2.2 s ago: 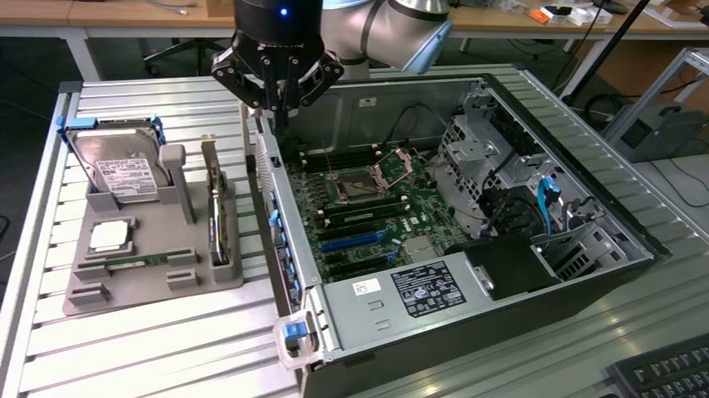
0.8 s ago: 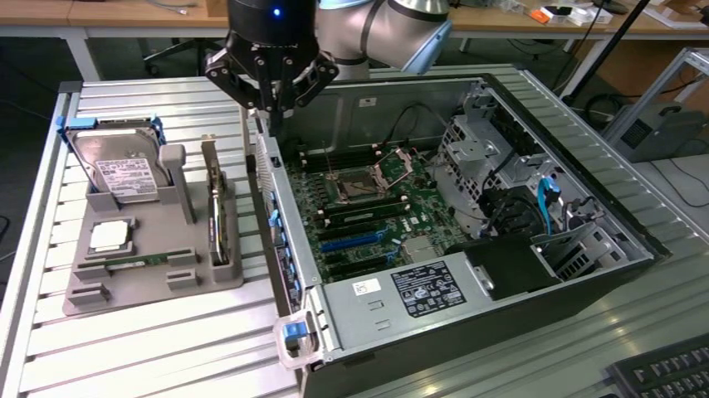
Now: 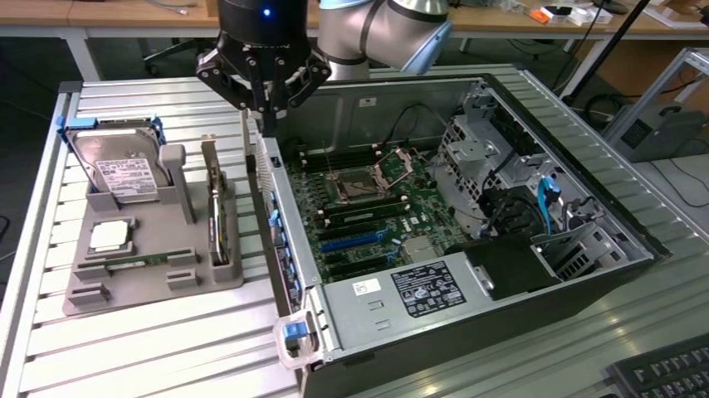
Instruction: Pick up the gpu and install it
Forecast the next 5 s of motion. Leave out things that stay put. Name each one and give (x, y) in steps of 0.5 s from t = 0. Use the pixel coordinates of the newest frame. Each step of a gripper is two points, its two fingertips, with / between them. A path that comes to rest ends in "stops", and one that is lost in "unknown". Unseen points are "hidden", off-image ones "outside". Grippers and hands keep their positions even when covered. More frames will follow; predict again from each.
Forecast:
gripper: (299, 128)/(299, 128) (292, 129)/(291, 129) (282, 130)/(282, 130) (278, 130)/(277, 130) (274, 131)/(274, 131) (270, 131)/(269, 131) (267, 132)/(266, 132) (265, 132)/(264, 132) (264, 132)/(264, 132) (264, 132)/(264, 132) (272, 132)/(257, 133)

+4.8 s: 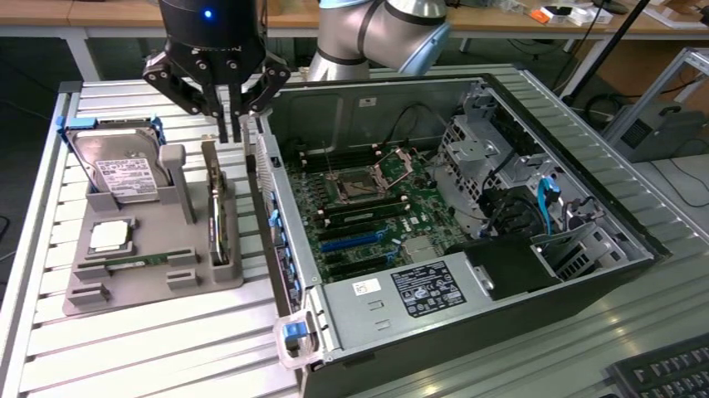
gripper: (266, 132)/(262, 132) (275, 131)/(253, 133) (275, 131)/(253, 133) (275, 133)/(253, 135) (274, 135)/(252, 137) (274, 137)/(252, 139) (274, 139)/(252, 140) stops

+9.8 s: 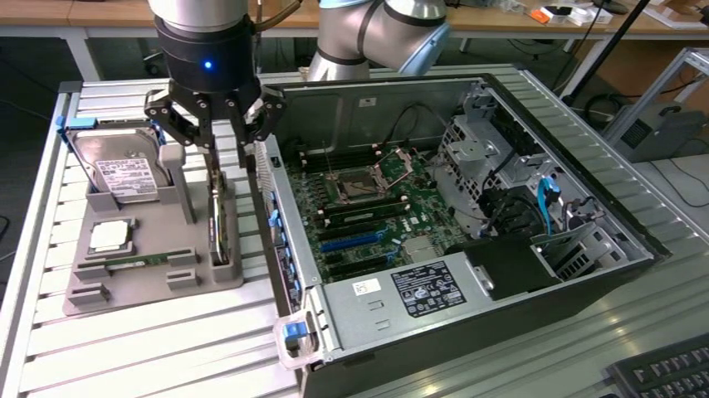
gripper: (273, 157)/(252, 159) (273, 158)/(252, 160) (273, 160)/(252, 161) (273, 161)/(252, 163) (273, 163)/(252, 165) (273, 164)/(252, 166) (273, 166)/(252, 167) (273, 167)/(252, 169) stops

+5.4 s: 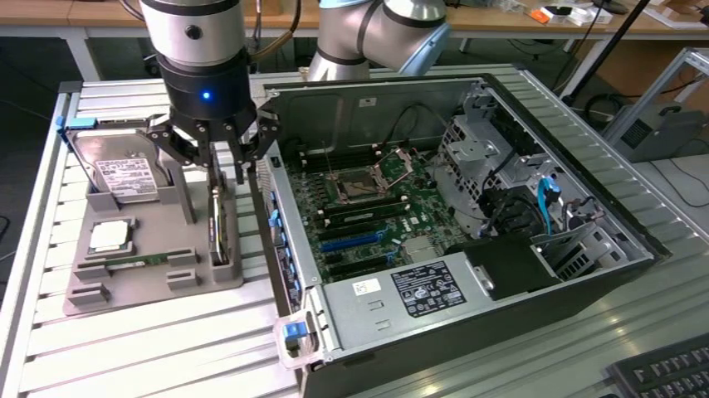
gripper: (270, 173)/(250, 175) (268, 175)/(248, 177) (266, 178)/(245, 180) (264, 180)/(243, 182) (262, 183)/(242, 185) (260, 186)/(239, 187) (257, 188)/(237, 190) (257, 190)/(237, 191) stops

